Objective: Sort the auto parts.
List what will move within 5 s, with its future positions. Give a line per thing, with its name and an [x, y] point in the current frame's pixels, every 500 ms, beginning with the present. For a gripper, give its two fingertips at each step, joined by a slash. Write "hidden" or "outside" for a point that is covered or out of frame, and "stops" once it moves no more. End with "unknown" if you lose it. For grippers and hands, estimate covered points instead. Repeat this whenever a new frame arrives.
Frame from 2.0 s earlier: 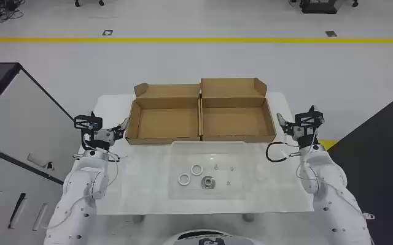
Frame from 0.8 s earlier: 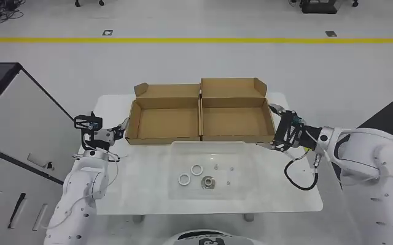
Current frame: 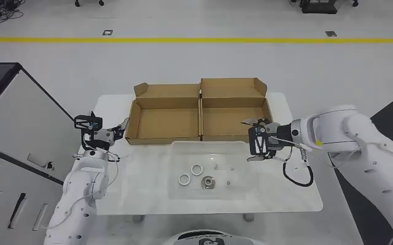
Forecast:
robot's right gripper: [248, 163]/[244, 119] [243, 174]/[236, 132] [237, 177]/[232, 139] [234, 176]/[230, 139] [233, 177]/[229, 140] [233, 184]/[231, 146] [230, 183]/[228, 155] [230, 183]/[229, 165] [229, 187]/[228, 170] [230, 188]/[229, 171] [230, 189]/[229, 174]

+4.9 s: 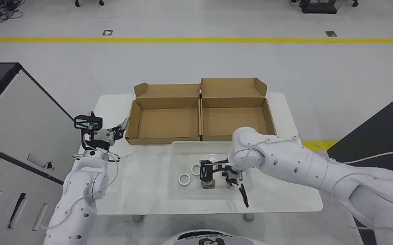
small silver bolt: hidden hidden hidden [228, 164] [222, 158] [213, 153] [216, 140] [249, 122] [264, 118] [302, 99] [298, 96]
robot's right gripper: [230, 188]/[229, 173] [229, 188]/[229, 175] [229, 179]/[229, 179] [231, 166]/[231, 166] [224, 155]/[224, 155] [212, 154]/[212, 154] [215, 139]/[215, 139] [245, 120]/[245, 119] [258, 117]/[257, 116] [283, 103]/[282, 103] [306, 93]/[305, 93]

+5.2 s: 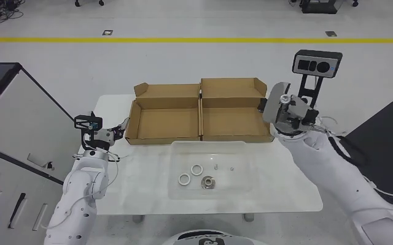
small silver bolt: [285, 99] [297, 98] [286, 97] [276, 101] [299, 103] [303, 103] [295, 92] [282, 83] [263, 89] [244, 95] [243, 107]
robot's right gripper: [277, 101]/[276, 101] [285, 102]/[284, 101] [288, 99]/[287, 99] [243, 105]/[243, 105] [294, 103]/[293, 103] [295, 105]/[294, 105] [295, 105]/[294, 105] [279, 84]/[279, 84] [256, 85]/[256, 85] [245, 95]/[245, 94] [244, 107]/[244, 107]

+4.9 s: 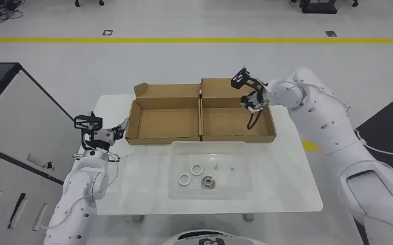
small silver bolt: [241, 105] [249, 117] [252, 123] [252, 124] [252, 125] hidden hidden hidden hidden [240, 123] [239, 118]
robot's right gripper: [243, 105]/[243, 105] [251, 118]/[251, 117] [254, 124]/[254, 124] [256, 126]/[256, 126] [249, 129]/[260, 120] [242, 118]/[263, 99] [235, 131]/[252, 102] [226, 161]/[235, 127] [226, 164]/[234, 130] [230, 178]/[235, 142] [232, 184]/[233, 149]

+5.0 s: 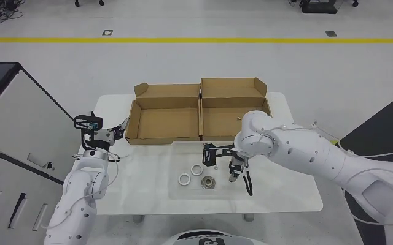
robot's right gripper: [232, 184]/[233, 149] [233, 183]/[234, 157] [233, 179]/[234, 160] [233, 177]/[234, 162] [232, 176]/[233, 162] [234, 175]/[235, 164] [234, 170]/[234, 170] [233, 175]/[234, 165] [232, 174]/[233, 165] [232, 169]/[232, 169] [228, 158]/[228, 158]

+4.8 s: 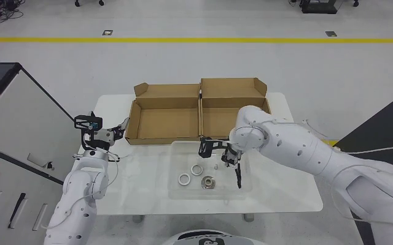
small silver bolt: hidden [231, 151] [230, 143] [228, 141] [242, 114] [269, 84] [319, 81] [352, 79] [316, 77] [301, 78] [285, 78]
robot's right gripper: [228, 163]/[228, 163] [233, 151]/[233, 151] [228, 140]/[228, 140] [227, 141]/[227, 140] [240, 112]/[239, 112] [262, 84]/[261, 83] [272, 73]/[271, 73] [359, 79]/[357, 78] [284, 80]/[283, 80] [295, 81]/[294, 81] [303, 71]/[302, 71]

